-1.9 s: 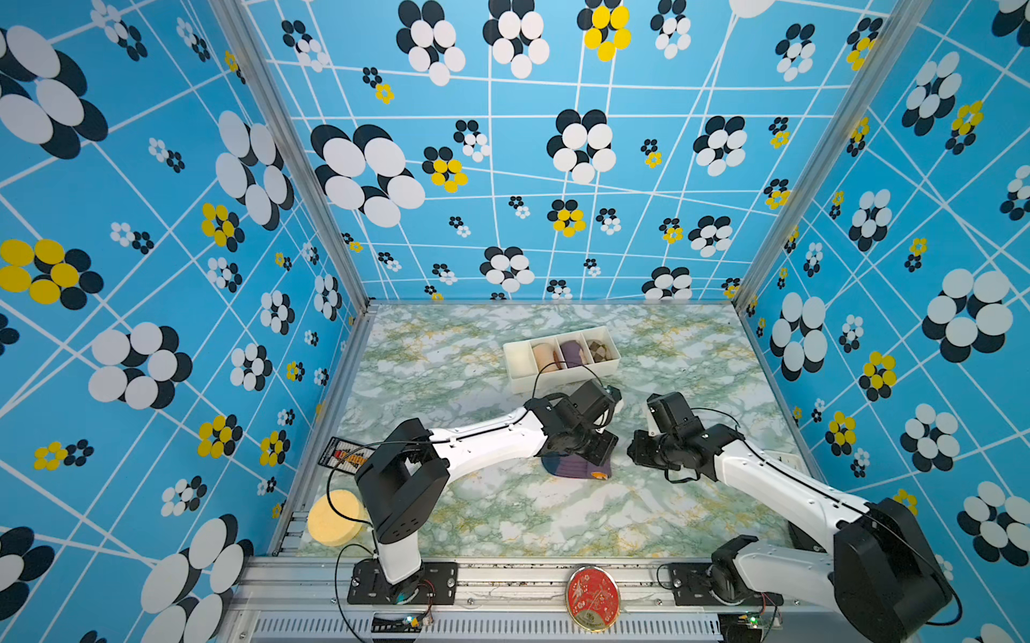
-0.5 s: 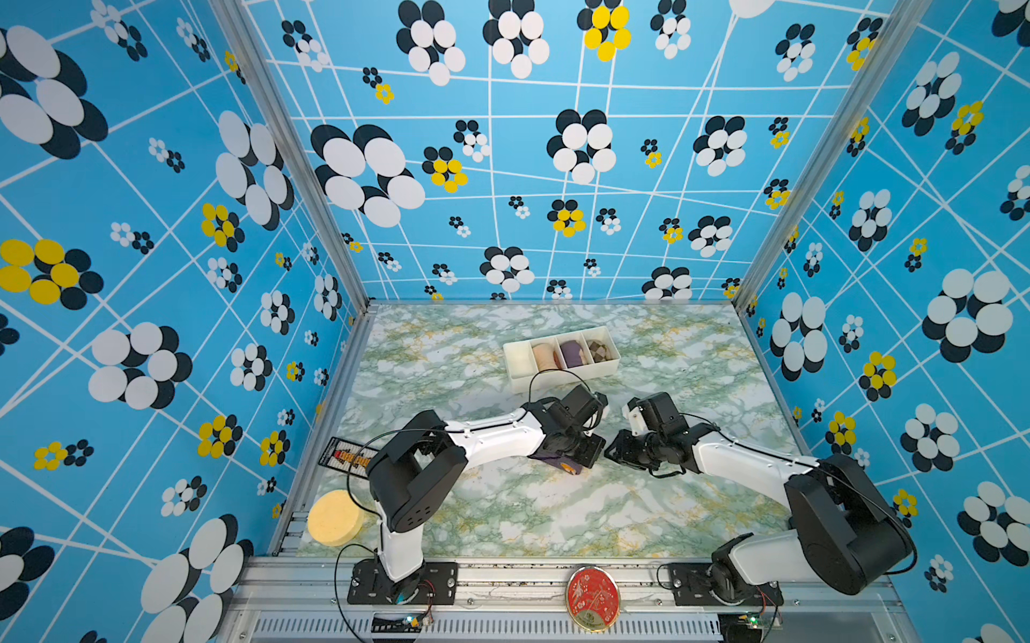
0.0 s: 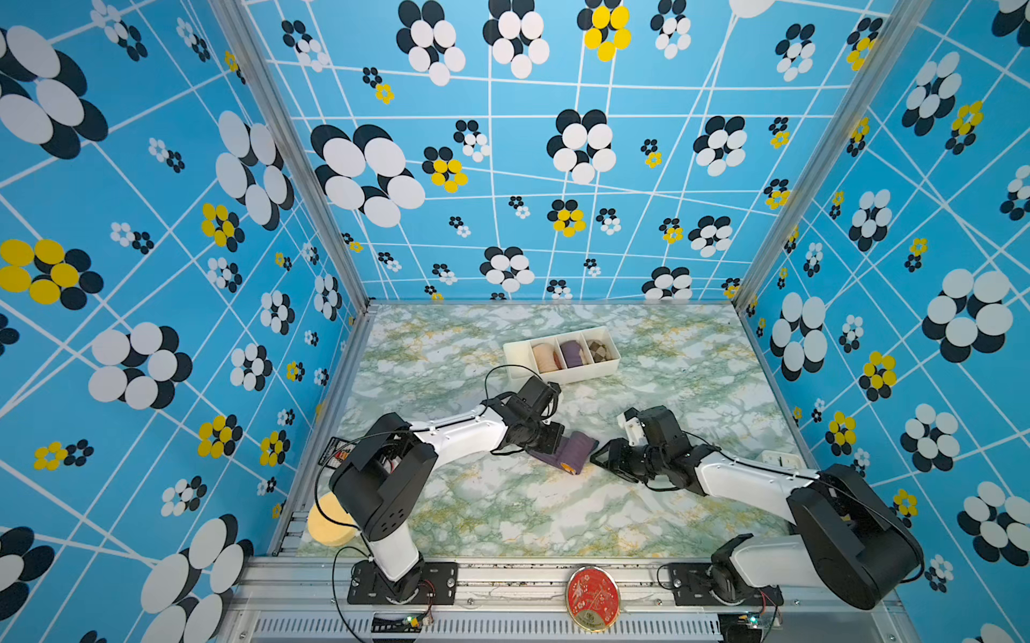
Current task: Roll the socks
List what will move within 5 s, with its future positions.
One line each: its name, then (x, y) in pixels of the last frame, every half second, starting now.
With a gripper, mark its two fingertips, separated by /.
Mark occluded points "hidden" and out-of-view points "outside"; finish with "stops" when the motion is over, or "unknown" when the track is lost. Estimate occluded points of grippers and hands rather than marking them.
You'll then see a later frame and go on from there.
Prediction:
robot's left gripper: (557, 442)/(557, 442) (560, 446)/(560, 446) (570, 436)/(570, 436) (574, 448)/(574, 448) stops

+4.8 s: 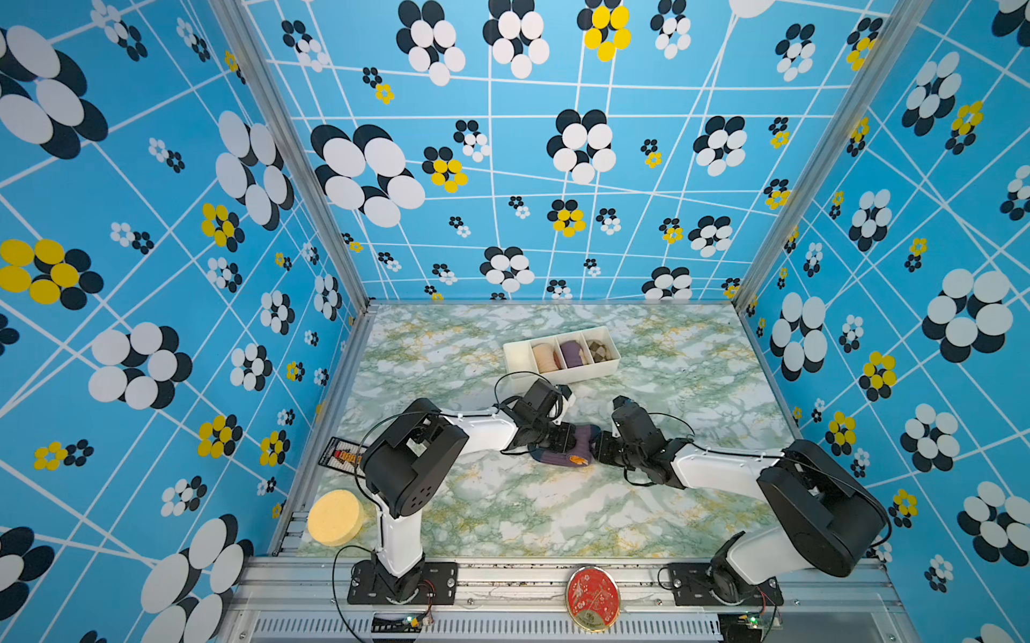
robot's left gripper: (575, 446)/(575, 446) (574, 447)/(574, 447) (569, 445)/(569, 445) (569, 445)/(569, 445) (569, 451)/(569, 451) (553, 452)/(553, 452) (580, 456)/(580, 456) (585, 456)/(585, 456) (579, 459)/(579, 459) (571, 452)/(571, 452) (568, 448)/(568, 448)

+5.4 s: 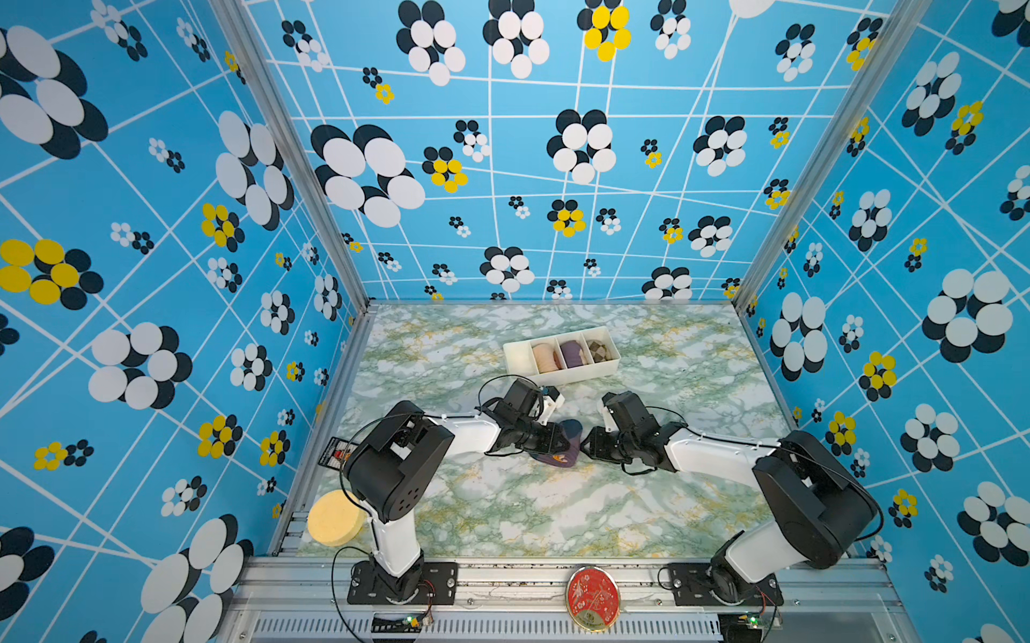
robot's right gripper: (580, 447)/(589, 449) (576, 444)/(585, 446) (568, 440)/(576, 441) (561, 440)/(568, 441) (553, 437)/(561, 440) (559, 438)/(567, 440) (582, 452)/(591, 453) (580, 460)/(590, 460) (578, 462)/(588, 461) stops

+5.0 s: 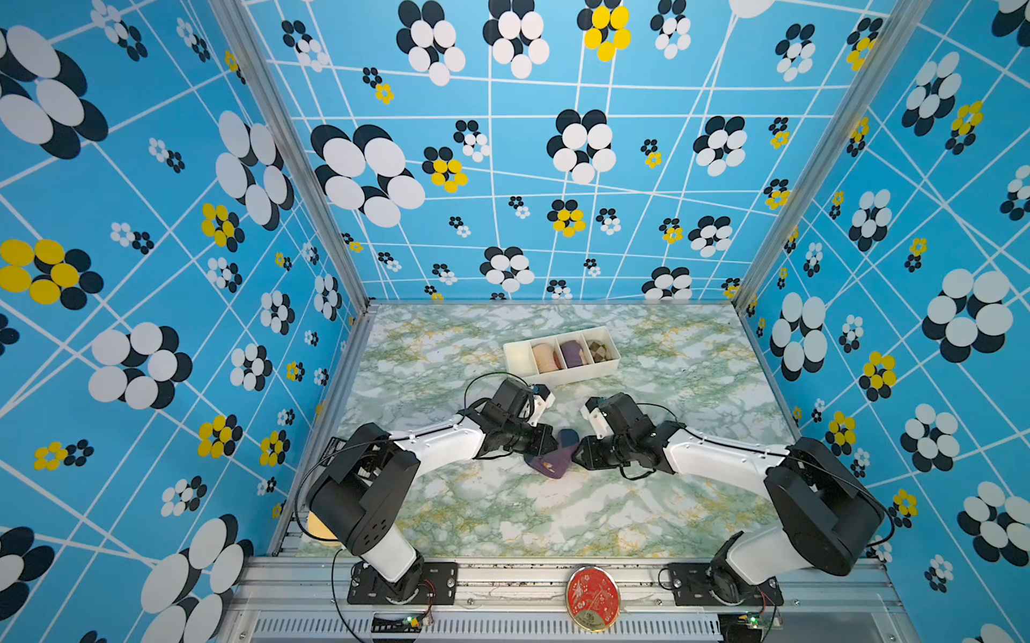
robot's left gripper: (557, 446)/(557, 446) (556, 452)/(556, 452) (552, 451)/(552, 451) (554, 451)/(554, 451) (571, 453)/(571, 453) (569, 459)/(570, 459) (553, 454)/(554, 454) (550, 440)/(551, 440) (557, 448)/(557, 448) (542, 467)/(543, 467) (542, 472)/(542, 472)

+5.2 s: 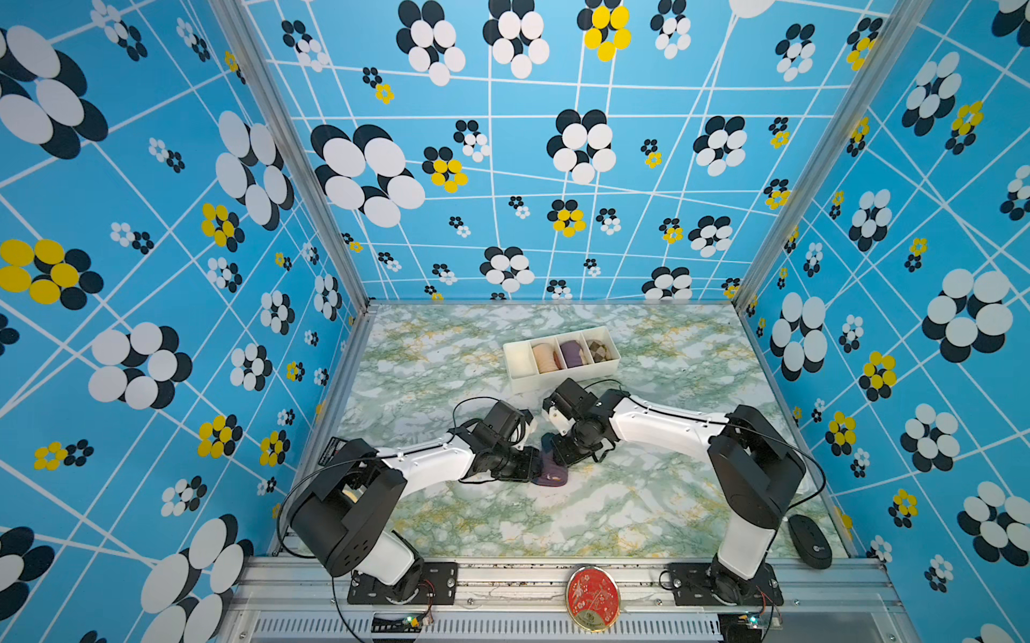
purple and teal sock: (550, 461) (550, 461) (550, 461) (550, 461) (552, 463) (558, 462) (563, 460) (567, 458) stops
robot's left gripper: (540, 475)/(541, 475) (548, 482)/(548, 482) (550, 457)/(551, 457) (552, 456)/(552, 456) (554, 456)/(554, 456) (554, 467)/(554, 467) (559, 464)/(559, 464) (561, 462)/(561, 462) (564, 461)/(564, 461) (565, 459)/(565, 459) (550, 456)/(550, 456)
robot's right gripper: (555, 462)/(565, 457) (556, 458)/(566, 453) (557, 457)/(566, 452) (557, 457)/(565, 453) (558, 457)/(567, 453) (556, 451)/(567, 446) (569, 445)/(582, 443) (563, 446)/(575, 444) stops

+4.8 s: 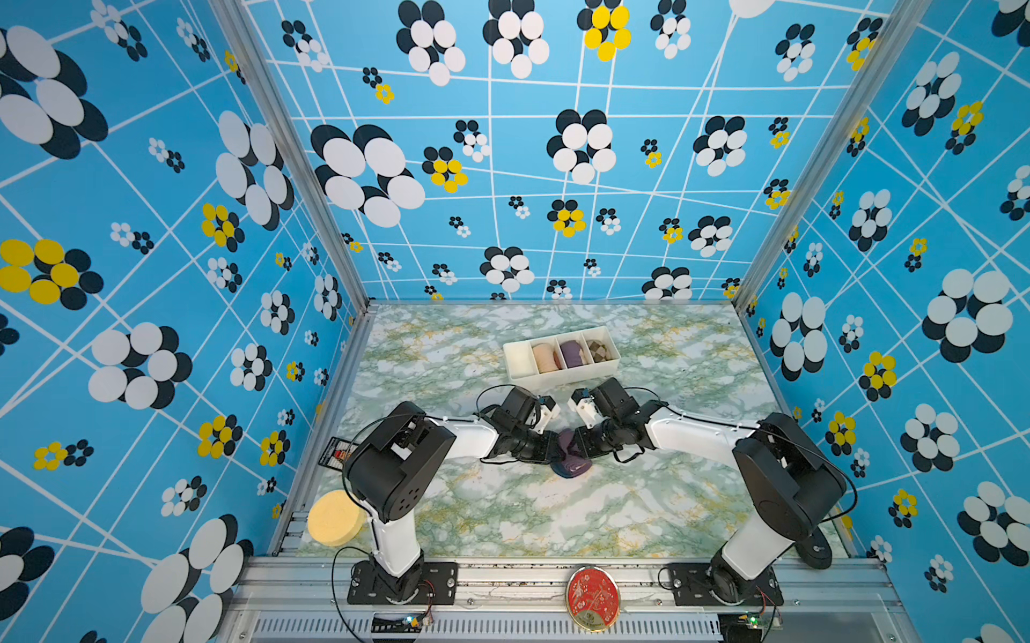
purple and teal sock: (570, 455) (576, 457) hidden hidden hidden hidden (568, 465) (566, 468) (560, 473) stops
robot's left gripper: (564, 458)/(564, 458) (533, 450)/(533, 450) (515, 455)/(515, 455) (508, 453)/(509, 453) (510, 454)/(510, 454) (520, 453)/(521, 453) (528, 453)/(529, 453) (528, 453)/(529, 453) (529, 452)/(529, 452) (529, 460)/(530, 460) (521, 454)/(521, 454)
robot's right gripper: (569, 451)/(574, 450) (575, 451)/(581, 448) (574, 450)/(580, 446) (569, 459)/(584, 448) (564, 463)/(581, 452) (561, 464)/(579, 453) (558, 465)/(576, 454) (555, 466)/(572, 455) (554, 467)/(566, 460) (556, 467)/(561, 463) (554, 475)/(555, 473)

